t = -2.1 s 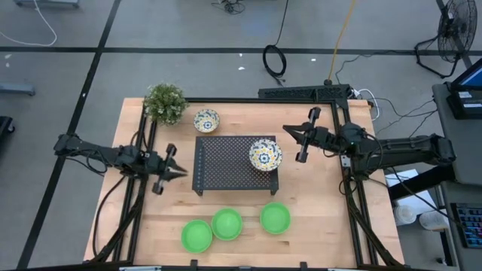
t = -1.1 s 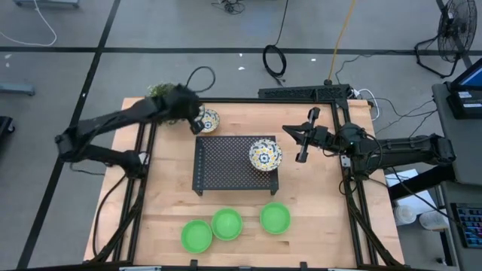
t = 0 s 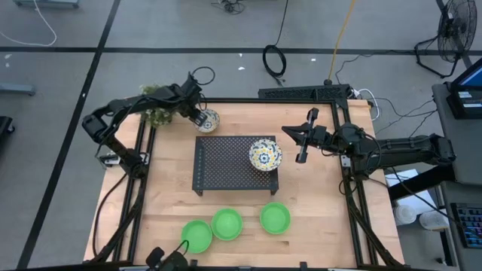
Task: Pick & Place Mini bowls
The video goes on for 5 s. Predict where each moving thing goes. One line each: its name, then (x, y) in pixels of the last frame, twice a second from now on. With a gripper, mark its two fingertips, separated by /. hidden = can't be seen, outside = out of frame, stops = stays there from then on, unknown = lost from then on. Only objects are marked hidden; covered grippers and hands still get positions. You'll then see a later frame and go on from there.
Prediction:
yellow bowl with patterned interior: (206, 120) (206, 120) (203, 121) (205, 117) (207, 114) (214, 111) (223, 111) (232, 120) (235, 127) (240, 129) (241, 141)
robot's left gripper: (192, 113)/(196, 116) (190, 115)/(197, 119) (194, 116)/(197, 118) (197, 112)/(197, 112) (200, 101)/(200, 102) (208, 98)/(208, 99) (213, 98)/(214, 99) (225, 112)/(225, 113) (228, 125)/(229, 125) (234, 136)/(237, 140) (233, 139)/(240, 149)
robot's right gripper: (282, 127)/(282, 127) (282, 127)/(282, 127) (282, 127)/(282, 127) (282, 127)/(282, 127) (282, 128)/(282, 128) (278, 128)/(278, 128) (254, 130)/(256, 125) (244, 132)/(252, 119) (244, 131)/(250, 122) (247, 126)/(247, 125) (246, 129)/(246, 129)

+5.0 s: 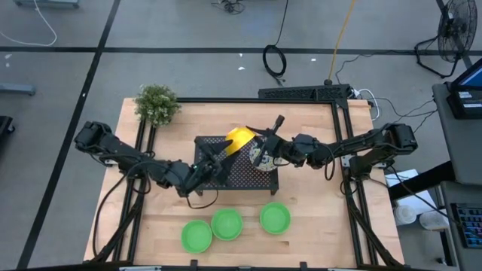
yellow bowl with patterned interior: (241, 141) (244, 142) (255, 142) (274, 144) (282, 151) stops
robot's left gripper: (233, 139)/(240, 149) (224, 150)/(230, 160) (202, 160)/(198, 173) (180, 142)/(178, 155) (188, 147)/(187, 157) stops
robot's right gripper: (246, 129)/(246, 129) (250, 129)/(250, 128) (259, 127)/(259, 127) (281, 128)/(281, 128) (285, 135)/(285, 135) stops

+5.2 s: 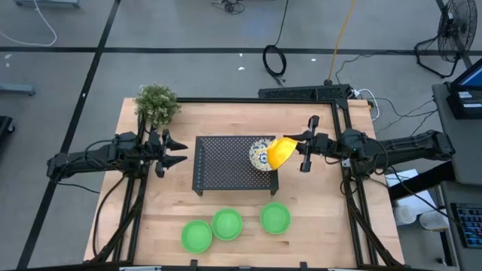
yellow bowl with patterned interior: (282, 154) (268, 141) (265, 145) (265, 151) stops
robot's right gripper: (284, 137)/(284, 137) (268, 128)/(268, 128) (266, 136)/(266, 136) (268, 140)/(268, 140) (268, 141)/(269, 140) (268, 142)/(269, 139) (267, 139)/(268, 133) (267, 140)/(268, 134) (268, 151)/(269, 145) (270, 196)/(269, 189) (279, 210)/(281, 201)

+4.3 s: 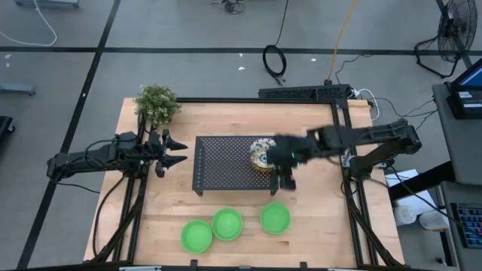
green plastic bowl: (275, 218) (275, 218) (275, 218) (276, 218) (277, 218) (282, 216) (293, 227) (283, 227) (265, 187) (258, 129) (263, 108)
robot's left gripper: (189, 147)/(188, 157) (189, 147)/(188, 157) (189, 147)/(188, 157) (189, 147)/(188, 157) (189, 147)/(188, 157) (189, 147)/(188, 157) (189, 147)/(188, 157) (189, 147)/(188, 157) (184, 136)/(183, 147) (185, 124)/(188, 134) (199, 119)/(204, 130)
robot's right gripper: (267, 171)/(266, 165) (274, 204)/(273, 195) (278, 213)/(280, 205) (286, 216)/(289, 208) (286, 215)/(289, 208) (289, 212)/(292, 206) (292, 216)/(292, 216) (281, 210)/(281, 210) (268, 169)/(268, 169) (268, 118)/(268, 118) (275, 103)/(275, 103)

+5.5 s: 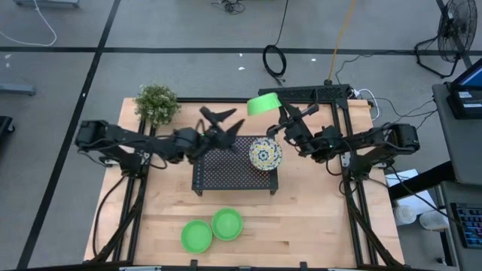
green plastic bowl: (264, 104) (263, 103) (258, 102) (243, 104) (226, 115) (212, 132) (207, 147) (209, 153) stops
robot's left gripper: (237, 107)/(244, 117) (245, 104)/(253, 114) (242, 97)/(249, 104) (237, 98)/(237, 99) (193, 89)/(193, 89) (194, 106)/(194, 106) (206, 133)/(206, 133) (206, 139)/(206, 140) (205, 138)/(206, 142) (199, 136)/(200, 140) (195, 184)/(196, 190)
robot's right gripper: (277, 99)/(277, 99) (277, 98)/(277, 98) (274, 103)/(274, 103) (268, 108)/(272, 104) (272, 111)/(281, 102) stops

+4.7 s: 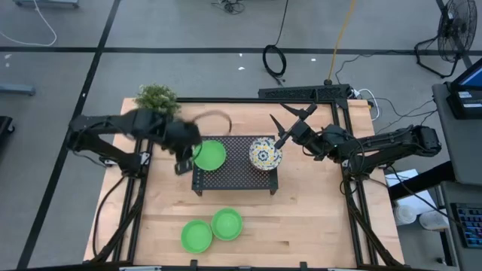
robot's left gripper: (193, 151)/(193, 155) (190, 201)/(192, 210) (188, 219)/(193, 227) (189, 224)/(194, 231) (184, 227)/(191, 233) (182, 226)/(189, 231) stops

